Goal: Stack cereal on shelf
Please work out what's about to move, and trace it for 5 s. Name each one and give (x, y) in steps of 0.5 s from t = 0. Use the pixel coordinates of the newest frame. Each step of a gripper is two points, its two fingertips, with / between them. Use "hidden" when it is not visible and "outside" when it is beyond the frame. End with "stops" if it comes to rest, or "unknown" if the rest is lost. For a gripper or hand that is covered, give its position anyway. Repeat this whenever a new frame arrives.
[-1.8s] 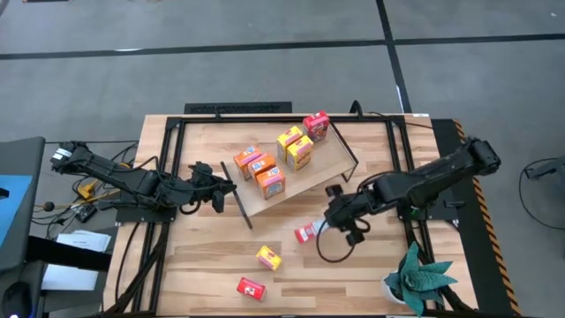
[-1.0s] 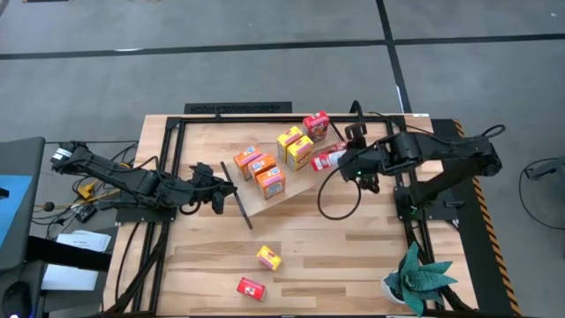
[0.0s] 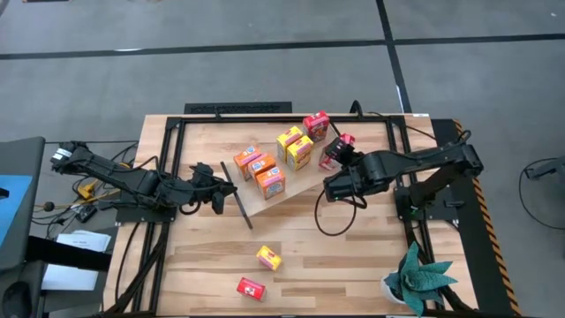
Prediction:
red cereal box: (337, 152) (334, 151) (332, 150) (332, 150) (330, 150) (330, 150) (330, 150) (330, 150) (329, 150) (325, 148) (324, 148)
robot's left gripper: (234, 184)/(237, 187) (234, 185)/(237, 188) (234, 185)/(237, 188) (234, 184)/(237, 188) (234, 185)/(237, 188) (234, 183)/(237, 186) (237, 182)/(240, 186) (232, 176)/(234, 179) stops
robot's right gripper: (349, 148)/(343, 144) (354, 150)/(344, 142) (355, 144)/(346, 135) (351, 140)/(348, 128) (353, 140)/(359, 125) (372, 159)/(376, 149) (361, 176)/(363, 171) (347, 169)/(348, 167) (336, 159)/(336, 158) (322, 158)/(323, 156) (326, 149)/(326, 148)

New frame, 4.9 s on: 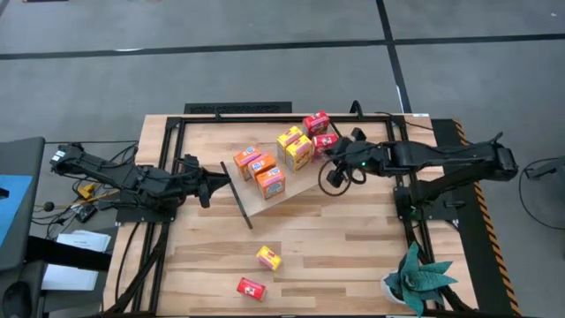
robot's left gripper: (229, 175)/(231, 178) (229, 175)/(231, 178) (229, 175)/(231, 179) (229, 175)/(231, 179) (229, 175)/(231, 179) (229, 175)/(231, 179) (229, 175)/(231, 179) (231, 192)/(231, 196) (225, 198)/(223, 202) (223, 204)/(220, 208) (223, 206)/(221, 211)
robot's right gripper: (324, 152)/(325, 151) (328, 144)/(329, 142) (326, 149)/(327, 148) (328, 153)/(328, 152) (331, 144)/(332, 143) (327, 154)/(328, 153) (329, 148)/(330, 146) (319, 177)/(319, 176) (312, 224)/(310, 212) (293, 247)/(293, 233) (280, 260)/(281, 242)

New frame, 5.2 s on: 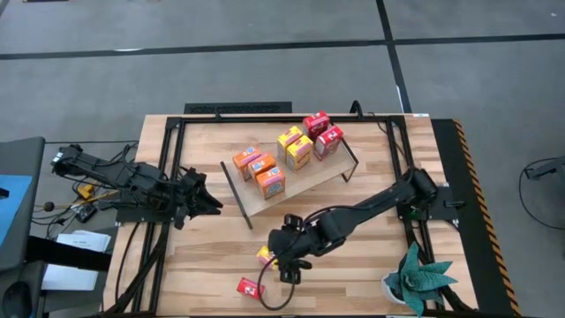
robot's right gripper: (276, 265)/(278, 244) (276, 263)/(279, 243) (266, 263)/(271, 245) (273, 257)/(278, 238) (274, 267)/(276, 244) (270, 260)/(275, 235) (267, 260)/(275, 237) (264, 264)/(273, 241) (265, 266)/(274, 244) (270, 265)/(275, 247) (273, 263)/(278, 246)

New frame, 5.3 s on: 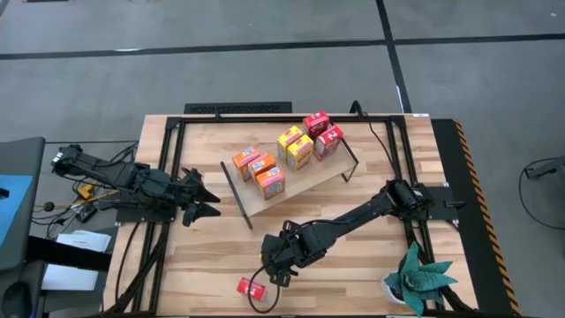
yellow cereal box: (271, 257) hidden hidden (306, 185) (314, 171) (317, 170) (313, 171) (310, 170) (307, 168) stops
robot's left gripper: (221, 201)/(221, 212) (221, 201)/(221, 211) (221, 201)/(221, 212) (221, 200)/(221, 212) (222, 193)/(224, 204) (221, 182)/(225, 192) (220, 179)/(225, 188) stops
robot's right gripper: (273, 263)/(278, 246) (272, 255)/(275, 245) (282, 238)/(282, 227) (314, 187)/(313, 176) (318, 177)/(315, 166) (322, 173)/(318, 163) (318, 174)/(314, 165) (317, 170)/(313, 162) (314, 171)/(308, 162) (316, 169)/(308, 155) (315, 169)/(307, 154)

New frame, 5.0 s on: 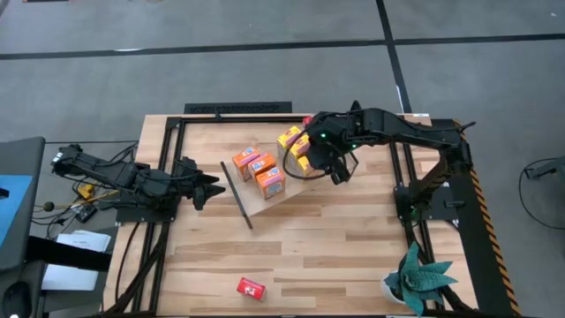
robot's right gripper: (315, 169)/(307, 154) (317, 143)/(315, 129) (315, 128)/(315, 127) (311, 133)/(311, 130) (310, 135)/(310, 133) (310, 134)/(310, 133) (310, 134)/(310, 133) (312, 135)/(312, 133) (309, 138)/(310, 137) (308, 137)/(308, 136) (324, 150)/(324, 149)

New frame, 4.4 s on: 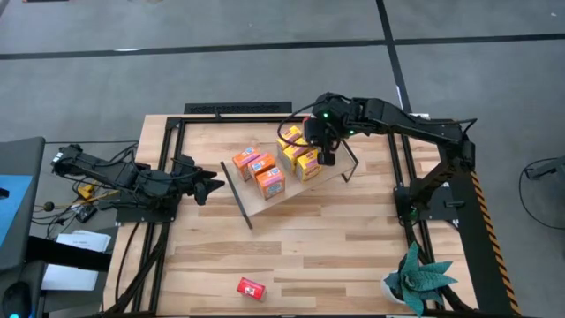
robot's left gripper: (218, 174)/(225, 181) (218, 174)/(225, 181) (218, 173)/(225, 182) (218, 174)/(225, 182) (221, 184)/(225, 194) (221, 193)/(223, 205) (221, 192)/(224, 202) (223, 225)/(224, 236) (227, 261)/(228, 269) (239, 288)/(240, 293) (252, 291)/(253, 294)
robot's right gripper: (307, 140)/(307, 139) (319, 148)/(319, 146) (318, 150)/(318, 148) (314, 143)/(314, 142) (306, 194)/(304, 184) (274, 251)/(273, 232) (256, 290)/(254, 267) (255, 294)/(255, 271) (261, 301)/(263, 277) (260, 299)/(263, 276) (263, 305)/(264, 280)

